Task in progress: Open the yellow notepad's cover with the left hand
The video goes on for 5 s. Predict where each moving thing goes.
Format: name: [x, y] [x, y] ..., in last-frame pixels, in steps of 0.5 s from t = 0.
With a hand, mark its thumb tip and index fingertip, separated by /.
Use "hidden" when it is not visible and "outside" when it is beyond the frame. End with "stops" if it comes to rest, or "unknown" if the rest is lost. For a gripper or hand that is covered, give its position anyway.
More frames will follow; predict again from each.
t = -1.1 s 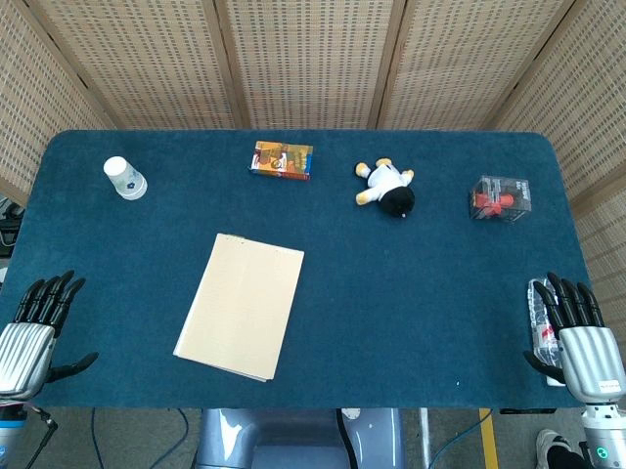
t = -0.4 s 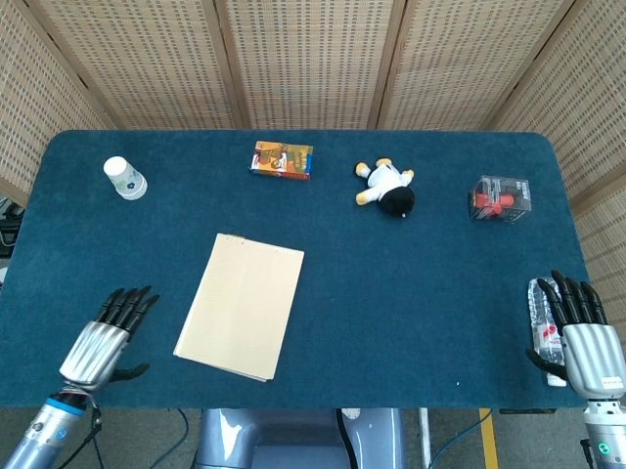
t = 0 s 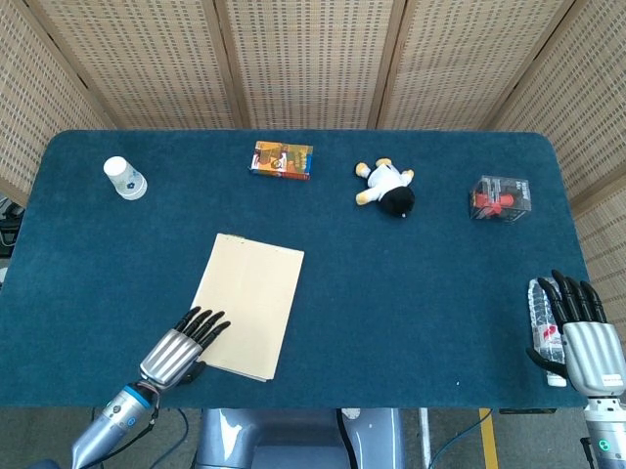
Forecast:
yellow notepad: [241, 306] [241, 306] [241, 306] [242, 304] [247, 297] [254, 287] [260, 278] [258, 278] [241, 300] [219, 357] [219, 362]
left robot hand: [204, 364]/[230, 323] [206, 369]/[232, 328] [206, 368]/[229, 327] [206, 362]/[229, 322] [207, 351]/[231, 310] [212, 334]/[236, 289] [219, 319]/[243, 271] [220, 308]/[231, 292] [202, 318]/[210, 311] [173, 372]/[182, 369] [173, 370]/[184, 363]

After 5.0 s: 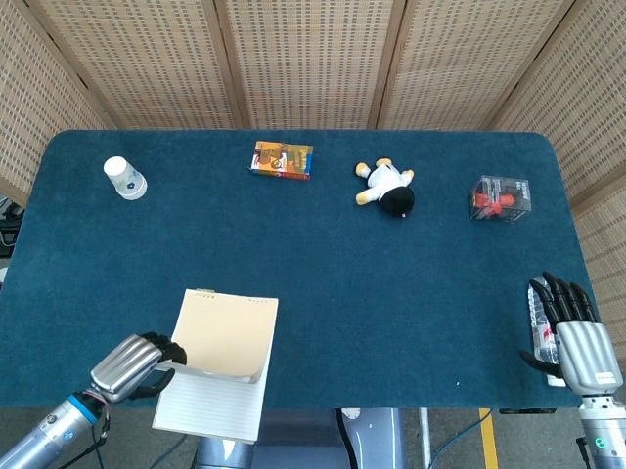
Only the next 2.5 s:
yellow notepad: [219, 362] [215, 344] [216, 320] [220, 306] [225, 303] [226, 303]
left robot hand: [173, 370]/[184, 363] [178, 283]/[184, 264] [185, 232]/[191, 212] [196, 210]/[199, 172] [199, 213]/[195, 143] [184, 209]/[177, 136]
right robot hand: [520, 352]/[530, 280] [520, 350]/[530, 278] [521, 347]/[532, 276] [527, 341]/[538, 272] stops

